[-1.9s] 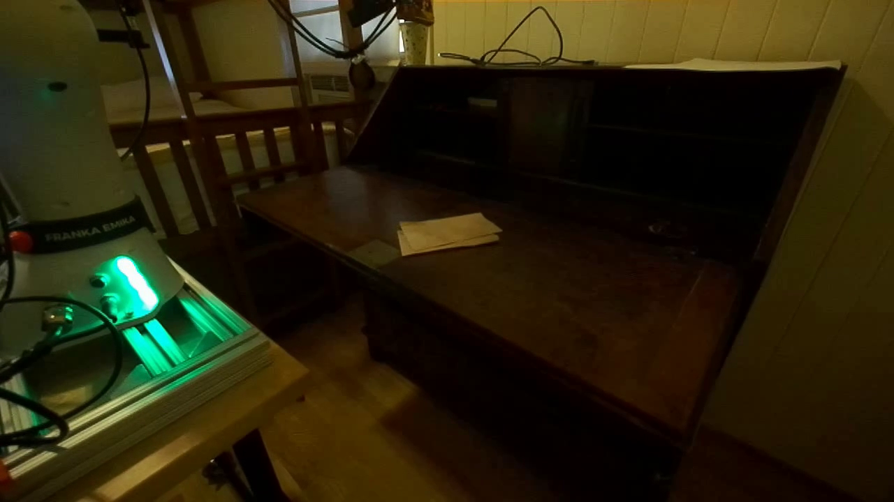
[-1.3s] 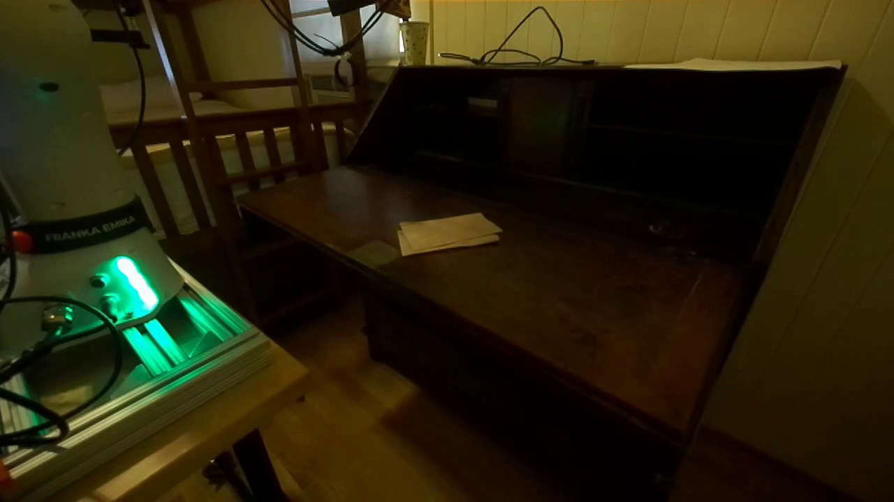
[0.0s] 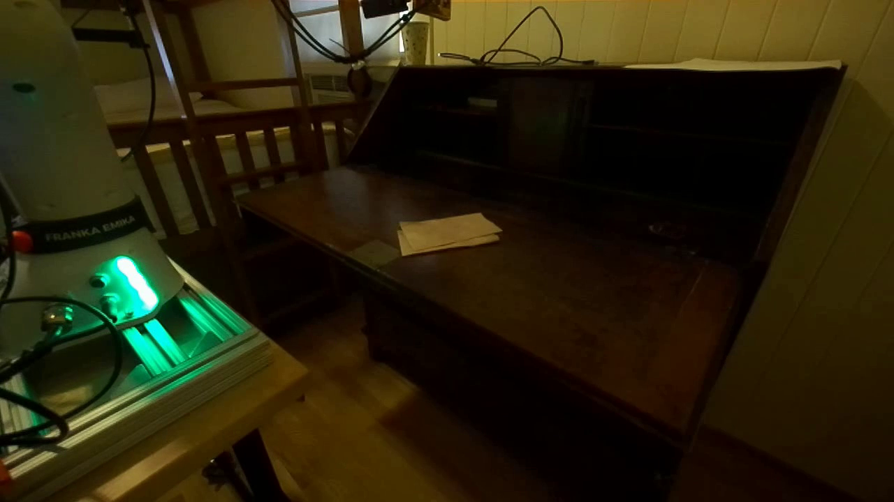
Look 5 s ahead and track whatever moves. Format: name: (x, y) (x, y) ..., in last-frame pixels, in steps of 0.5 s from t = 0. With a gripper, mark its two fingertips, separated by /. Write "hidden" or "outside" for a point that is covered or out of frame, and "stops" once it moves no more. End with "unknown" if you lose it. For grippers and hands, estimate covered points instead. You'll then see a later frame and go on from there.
dark book: (432, 1) (440, 3) (438, 5) (443, 10) (441, 14) (438, 18) (434, 22) (431, 20) (430, 19) (428, 18) (418, 15)
gripper: outside outside outside (464, 9)/(456, 11) (454, 10)/(446, 13) (452, 26)/(444, 29) (454, 26)/(446, 27) (445, 22)/(438, 23) (458, 24)/(450, 26) (451, 21)/(443, 22) (435, 14)/(426, 16)

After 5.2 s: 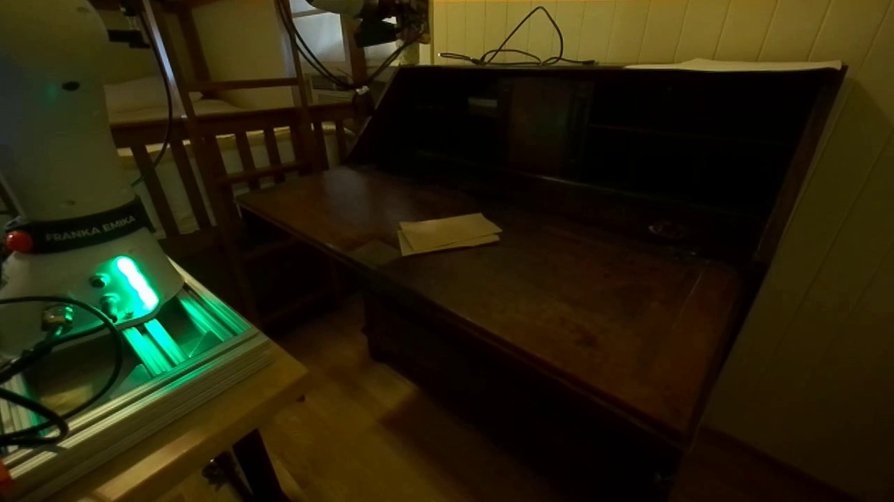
dark book: (413, 14) (438, 19) (456, 25) (456, 25) (452, 18) (450, 26) (452, 28) (459, 28) (454, 24) (457, 27) (459, 30)
gripper: (434, 12)/(426, 13) (460, 16)/(452, 19) (478, 29)/(471, 32) (476, 28)/(468, 29) (470, 18)/(464, 20) (468, 30)/(463, 32) (470, 32)/(464, 34) (481, 35)/(473, 35) (470, 28)/(463, 28) (474, 35)/(467, 36) (481, 37)/(473, 38)

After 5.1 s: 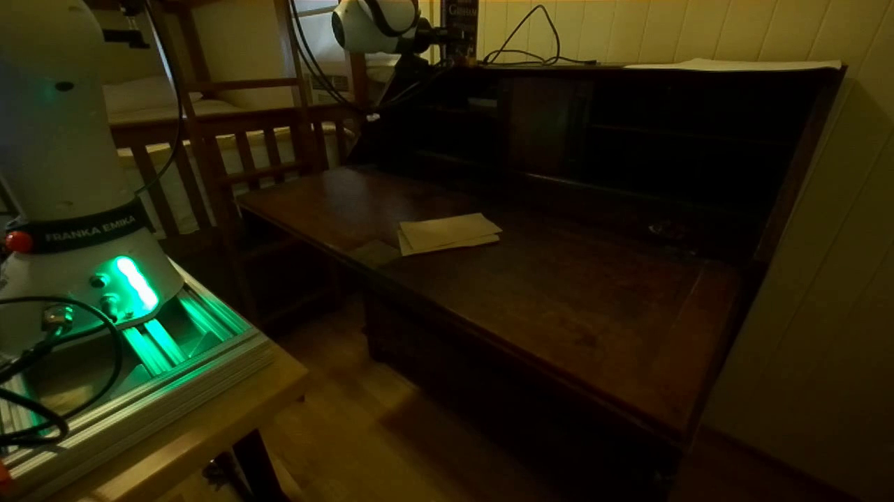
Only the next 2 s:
gripper: (482, 39)/(471, 40) (484, 41)/(464, 44) (478, 34)/(458, 38) (473, 27)/(457, 37) (440, 6)/(422, 16)

